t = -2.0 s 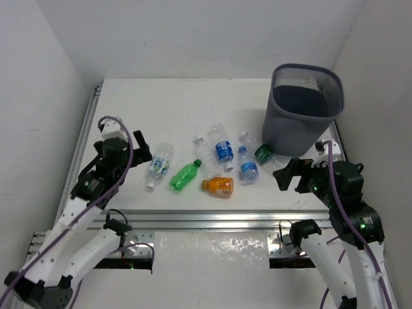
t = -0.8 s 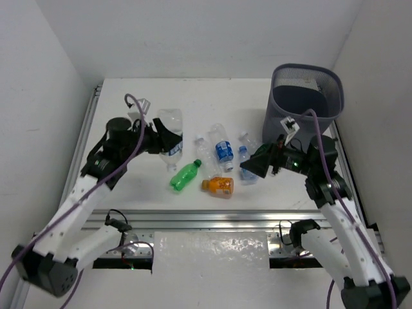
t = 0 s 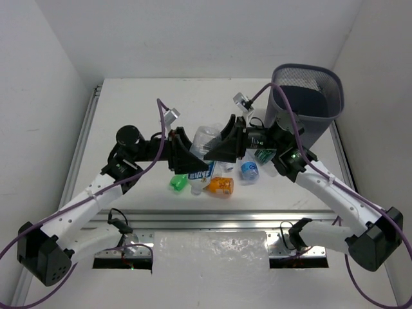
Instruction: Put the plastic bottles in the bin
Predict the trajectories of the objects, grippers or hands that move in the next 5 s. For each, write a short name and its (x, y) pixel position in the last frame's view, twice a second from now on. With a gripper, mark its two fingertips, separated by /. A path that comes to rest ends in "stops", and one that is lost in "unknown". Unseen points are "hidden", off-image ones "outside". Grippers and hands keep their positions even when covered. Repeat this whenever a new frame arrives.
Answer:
clear bottle with blue, green and white label: (203, 158) (284, 62) hidden hidden hidden hidden hidden hidden hidden hidden hidden
green bottle: (185, 176) (185, 176) (185, 176) (180, 175) (185, 152) (196, 139) (206, 130) (223, 116) (317, 101) (294, 119) (290, 122)
left gripper: (209, 168)/(183, 128) (187, 138)/(161, 121) (192, 168)/(194, 143) (184, 182)/(168, 172) (196, 173)/(171, 153) (208, 166)/(184, 140) (208, 161)/(184, 135) (205, 153)/(181, 129) (180, 157)/(171, 136) (150, 162)/(133, 137) (142, 162)/(122, 138)
right gripper: (204, 157)/(219, 133) (277, 86)/(277, 61) (279, 86)/(286, 54) (266, 118)/(259, 101) (218, 150)/(219, 134) (201, 156)/(209, 134) (216, 140)/(212, 122) (237, 117)/(221, 106) (293, 76)/(307, 79) (230, 167)/(212, 154) (220, 192)/(200, 179)

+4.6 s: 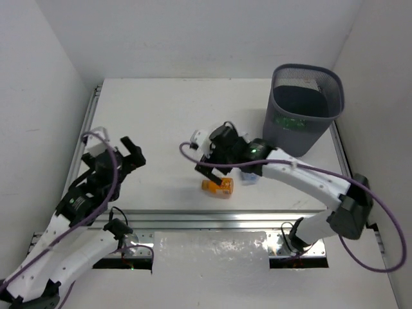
orange bottle: (218, 186) (218, 190) (239, 157) (291, 90) (302, 112) (297, 114) (298, 113) (298, 113) (298, 113) (298, 113) hidden
clear unlabelled bottle: hidden hidden (207, 160) (207, 160) (207, 160) (207, 161) (206, 164) (238, 142) (292, 93) (294, 118) hidden
blue-label bottle with white cap: hidden hidden (222, 147) (222, 147) (222, 147) (222, 147) (222, 147) (222, 147) (222, 147) (223, 147) (204, 153)
left gripper: (145, 162)/(126, 137) (142, 162)/(121, 138) (148, 161)/(128, 137) (173, 160)/(162, 133) (208, 159)/(200, 135) (219, 163)/(212, 147) (213, 174)/(207, 165) (215, 176)/(206, 163) (211, 158)/(201, 145) (216, 155)/(231, 151) (196, 167)/(215, 163)
right gripper: (220, 183)/(196, 167) (221, 194)/(200, 181) (239, 172)/(227, 153) (280, 103)/(287, 82) (292, 100)/(308, 101) (267, 124)/(281, 120) (216, 158)/(228, 144) (233, 138)/(241, 120) (291, 93)/(295, 74) (294, 88)/(309, 89) (268, 119)/(257, 110)

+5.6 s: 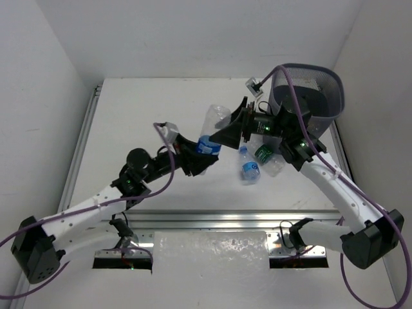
blue-label bottle with white cap: (211, 137) (236, 109) (306, 91) (288, 106) (286, 108) (286, 108) (286, 108) (286, 108) (284, 109) hidden hidden
small blue-label bottle with blue cap: (248, 165) (248, 165) (248, 165) (248, 165) (248, 165) hidden hidden (301, 106) (312, 111) (293, 109) (285, 108)
clear bottle with dark green label: (263, 154) (263, 154) (263, 154) (263, 154) (263, 154) (263, 154) (263, 154) (263, 154) (263, 154) (243, 157) (261, 137)
left gripper: (218, 158)/(201, 143) (219, 151)/(195, 135) (188, 166)/(179, 145) (167, 161)/(154, 144) (167, 162)/(155, 146) (167, 163)/(155, 146) (166, 162)/(153, 147) (168, 163)/(155, 147) stops
right gripper: (209, 139)/(216, 125) (241, 108)/(226, 91) (285, 77)/(300, 81) (227, 142)/(243, 138) (234, 172)/(255, 165) (229, 164)/(248, 157) (250, 124)/(267, 120) (261, 122)/(280, 117) (241, 160)/(258, 149) (233, 163)/(250, 155) (251, 134)/(268, 130)

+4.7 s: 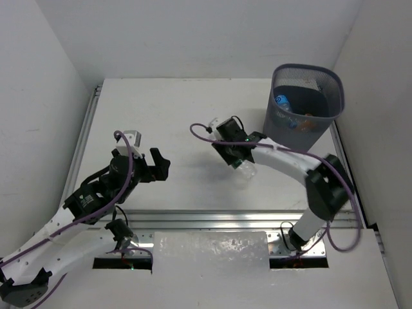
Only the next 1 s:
clear bottle with dark green label: (235, 158) (276, 124) (307, 104)
left gripper: (170, 163)/(156, 148) (170, 163)/(154, 148) (160, 163)/(144, 144)
right gripper: (229, 165)/(246, 158) (265, 115)/(282, 113) (291, 118)/(298, 110)

